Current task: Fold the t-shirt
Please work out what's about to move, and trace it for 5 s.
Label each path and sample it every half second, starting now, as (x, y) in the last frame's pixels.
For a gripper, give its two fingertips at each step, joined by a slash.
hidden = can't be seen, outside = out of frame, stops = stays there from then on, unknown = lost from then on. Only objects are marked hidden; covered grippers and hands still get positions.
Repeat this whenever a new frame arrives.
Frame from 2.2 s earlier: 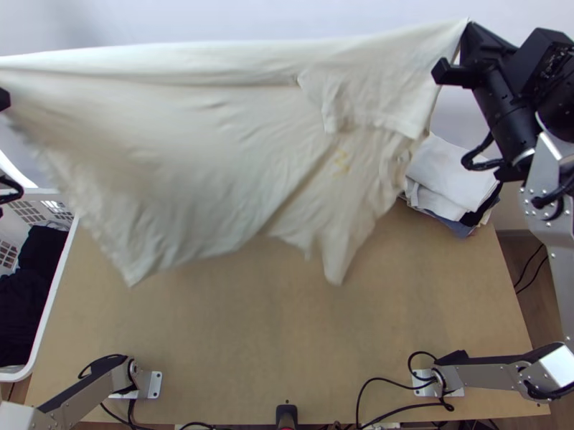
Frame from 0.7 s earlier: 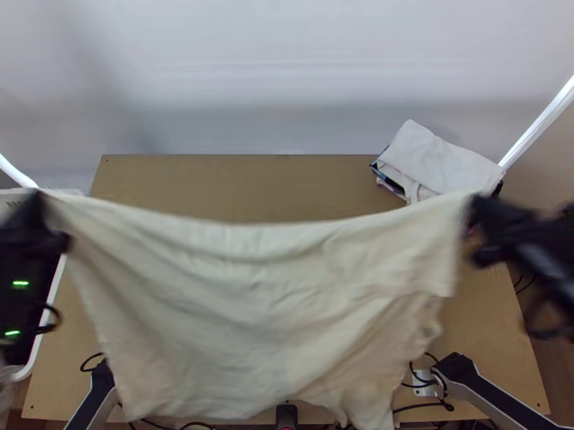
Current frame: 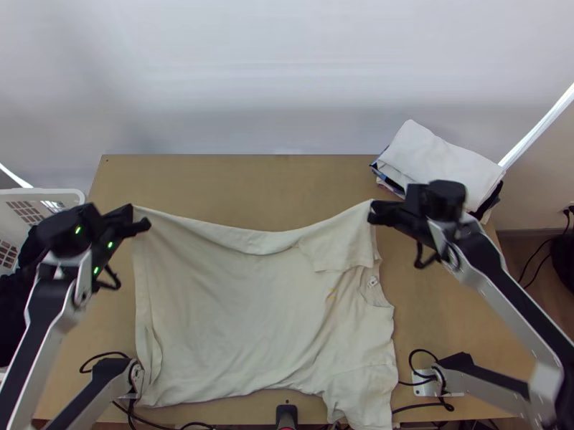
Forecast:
cream t-shirt: (267, 314) (274, 290) (274, 282) (274, 275) (274, 267) (274, 276) (274, 282) stops
robot's left gripper: (115, 207)/(150, 199) (148, 186)/(148, 186) (136, 176)/(154, 168) (145, 176)/(145, 176) (134, 203)/(142, 198) (127, 227)/(151, 211) (127, 236)/(143, 226) (143, 247)/(143, 247) (134, 249)/(134, 249) (134, 253)/(134, 253) (135, 255)/(135, 255)
robot's right gripper: (372, 199)/(372, 199) (362, 173)/(362, 173) (360, 157)/(360, 157) (363, 170)/(363, 170) (371, 179)/(371, 179) (378, 199)/(378, 199) (383, 220)/(383, 220) (396, 229)/(396, 229) (395, 287)/(395, 287) (391, 308)/(391, 308) (388, 314)/(388, 314)

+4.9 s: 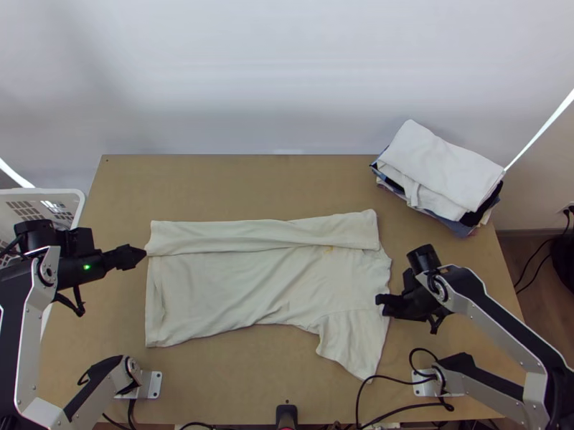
cream t-shirt: (274, 283) (274, 283) (274, 283) (274, 283) (274, 282) (273, 277) (270, 264) (267, 250) (265, 244) stops
robot's left gripper: (134, 255)/(134, 255) (138, 291)/(138, 291) (141, 338)/(141, 338) (149, 340)/(149, 340) (145, 331)/(145, 331) (146, 301)/(146, 301) (131, 275)/(159, 284) (128, 242)/(157, 246) (130, 228)/(159, 228) (137, 223)/(137, 223) (144, 252)/(144, 252)
robot's right gripper: (388, 313)/(388, 313) (385, 311)/(385, 311) (384, 310)/(384, 310) (383, 310)/(383, 310) (388, 305)/(388, 305) (382, 291)/(382, 291) (386, 258)/(386, 258) (385, 229)/(385, 229) (381, 211)/(381, 211) (386, 197)/(386, 197) (388, 186)/(388, 186)

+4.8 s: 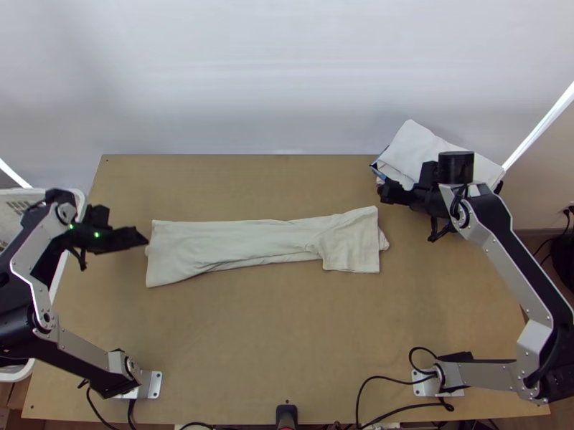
cream t-shirt: (265, 244) (265, 244) (262, 244) (262, 243) (264, 242) (266, 241) (272, 240) (279, 239) stops
robot's left gripper: (139, 243)/(139, 243) (152, 247)/(152, 247) (175, 246)/(175, 246) (116, 247)/(116, 247) (189, 232)/(189, 232) (253, 225)/(253, 225) (291, 217)/(291, 217) (325, 200)/(325, 200) (257, 156)/(257, 156) (214, 145)/(214, 145) (205, 145)/(205, 145)
robot's right gripper: (392, 190)/(392, 190) (389, 179)/(389, 179) (390, 176)/(390, 176) (390, 176)/(390, 176) (390, 177)/(390, 177) (389, 183)/(389, 183) (386, 186)/(386, 186) (364, 206)/(364, 206) (333, 222)/(333, 222) (328, 218)/(328, 218) (312, 224)/(312, 224)

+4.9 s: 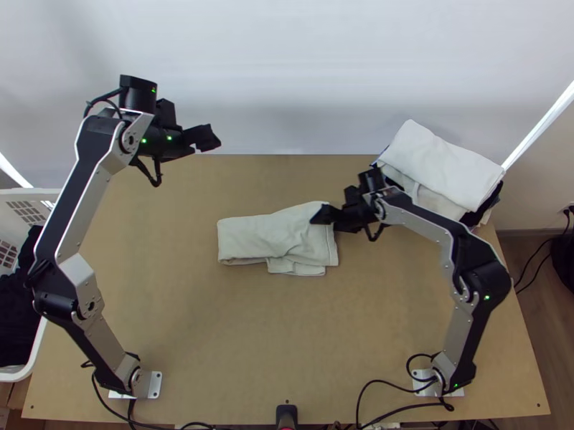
cream t-shirt: (282, 238) (274, 240) (345, 148) (413, 116) (428, 128) (439, 153) (441, 159) (442, 161) (444, 162) stops
robot's left gripper: (208, 145)/(208, 145) (196, 147)/(196, 147) (192, 146)/(192, 146) (190, 150)/(190, 150) (189, 149)/(189, 149) (187, 149)/(187, 149) (174, 151)/(174, 151) (157, 144)/(157, 144) (107, 127)/(107, 127) (81, 126)/(81, 126) (54, 125)/(54, 125)
robot's right gripper: (319, 223)/(319, 223) (288, 229)/(288, 229) (335, 133)/(335, 133) (420, 83)/(420, 83) (432, 104)/(432, 104) (464, 133)/(464, 133) (544, 146)/(544, 146) (481, 125)/(481, 125) (482, 159)/(482, 159) (478, 118)/(478, 118) (435, 130)/(435, 130)

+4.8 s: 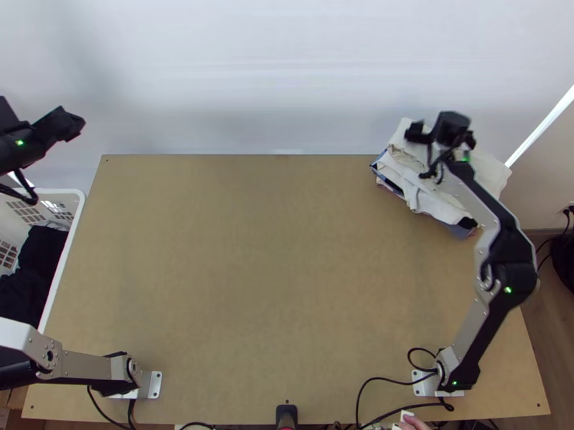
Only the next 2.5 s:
robot's left gripper: (72, 127)/(72, 127) (19, 115)/(19, 115) outside (68, 238)/(68, 238) (98, 261)/(98, 261) (102, 267)/(102, 267)
robot's right gripper: (441, 119)/(441, 119) (460, 102)/(460, 102) (544, 112)/(544, 112) (515, 251)/(515, 251) (447, 256)/(447, 256) (441, 262)/(441, 262)

